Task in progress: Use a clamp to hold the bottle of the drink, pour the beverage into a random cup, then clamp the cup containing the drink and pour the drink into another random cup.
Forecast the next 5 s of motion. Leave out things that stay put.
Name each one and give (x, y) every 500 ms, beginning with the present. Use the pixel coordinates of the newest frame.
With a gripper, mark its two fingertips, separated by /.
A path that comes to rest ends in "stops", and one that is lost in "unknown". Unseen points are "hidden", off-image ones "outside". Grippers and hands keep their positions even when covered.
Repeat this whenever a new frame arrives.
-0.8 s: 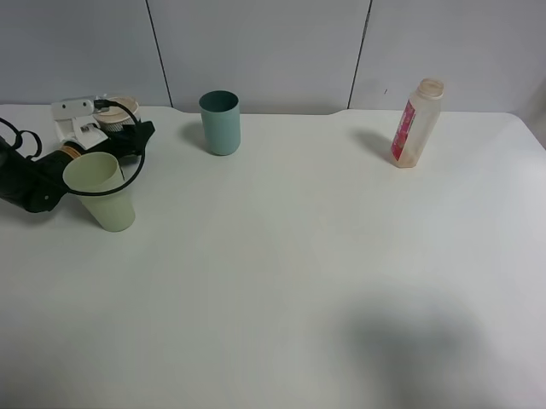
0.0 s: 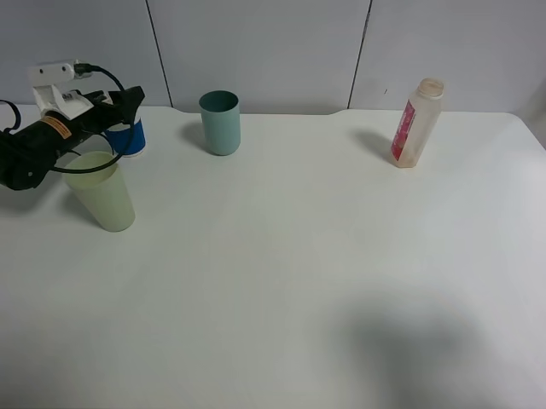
black robot gripper: (141, 89)/(99, 93) (117, 40)/(74, 45) outside outside outside outside outside outside outside outside outside

